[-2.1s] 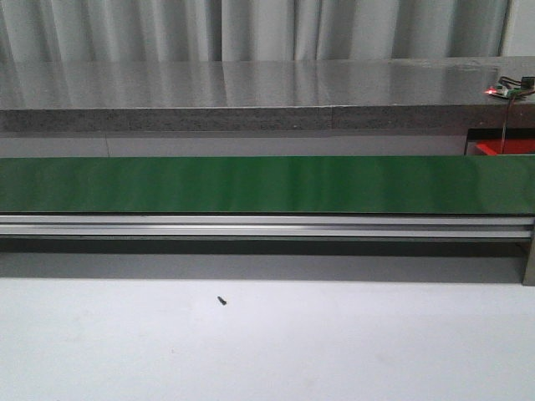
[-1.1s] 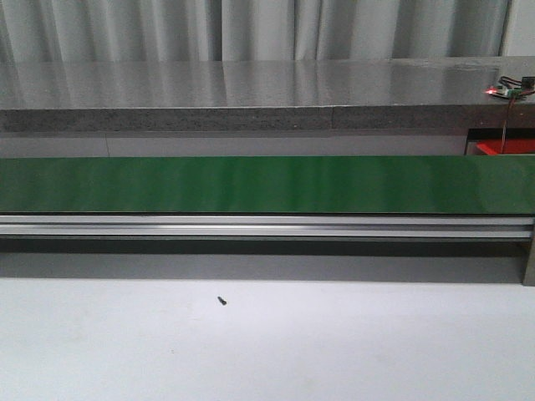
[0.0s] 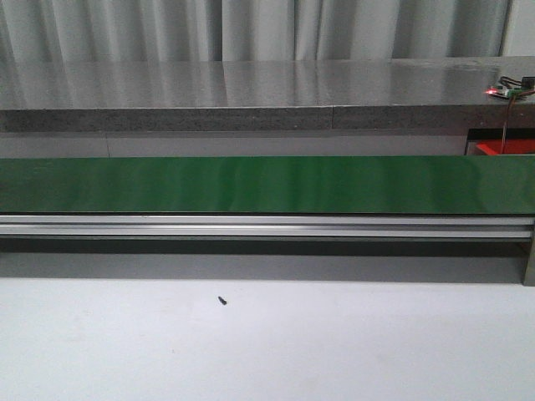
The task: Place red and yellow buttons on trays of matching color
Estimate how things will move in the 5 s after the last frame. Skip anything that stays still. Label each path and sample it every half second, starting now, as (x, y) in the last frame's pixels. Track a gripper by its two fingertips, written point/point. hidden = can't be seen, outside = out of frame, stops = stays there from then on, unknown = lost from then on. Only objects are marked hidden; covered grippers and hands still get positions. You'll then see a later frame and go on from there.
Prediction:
yellow push button: hidden hidden hidden (8, 161) (24, 155) (48, 155) (76, 155) (103, 155) (132, 154) (159, 154) (186, 154)

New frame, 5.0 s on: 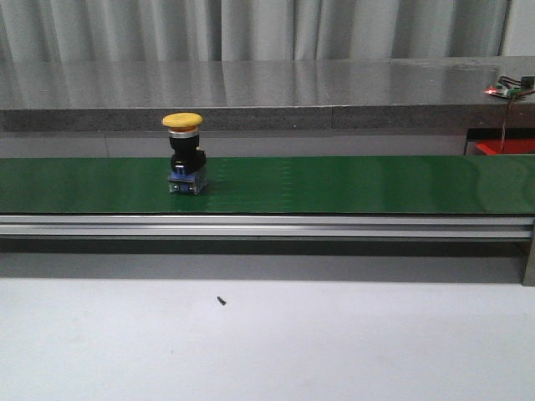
yellow push button: (186, 154) (214, 154) (244, 154) (274, 154) (304, 154) (334, 153) (364, 153) (394, 153) (427, 153) (462, 152) (490, 152)
yellow push button: hidden hidden hidden (1, 174) (6, 165) (20, 158) (46, 157) (74, 157) (105, 157) (137, 157) (168, 157)
robot's right gripper: outside outside outside outside outside outside outside outside (470, 4)/(533, 20) (437, 106)/(502, 114) (462, 158)/(506, 164)

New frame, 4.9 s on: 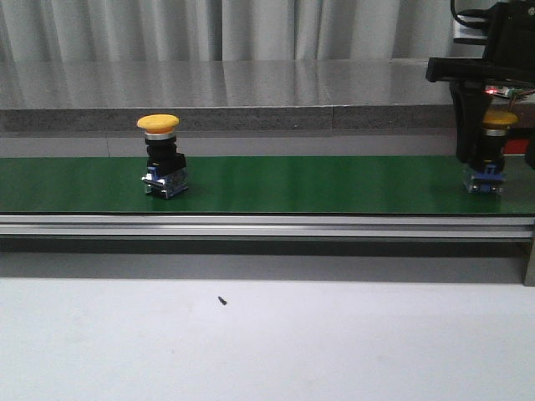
yellow push button: (163, 157) (189, 157) (217, 157) (246, 156) (278, 156) (310, 156) (344, 156) (378, 156) (410, 155) (441, 155) (472, 155)
robot's right gripper: (457, 154)/(511, 161) (472, 150)/(508, 154) outside outside outside outside outside (477, 61)/outside (404, 75)/(462, 91) (400, 129)/(455, 142) (426, 177)/(475, 183)

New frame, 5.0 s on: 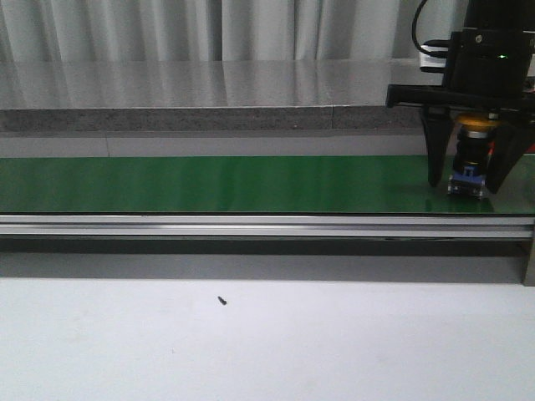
yellow push button: (472, 155) (496, 134) hidden hidden hidden hidden hidden hidden hidden hidden hidden
robot's right gripper: (426, 177)/(475, 183) (454, 163)/(492, 165) outside outside outside outside outside outside outside outside outside

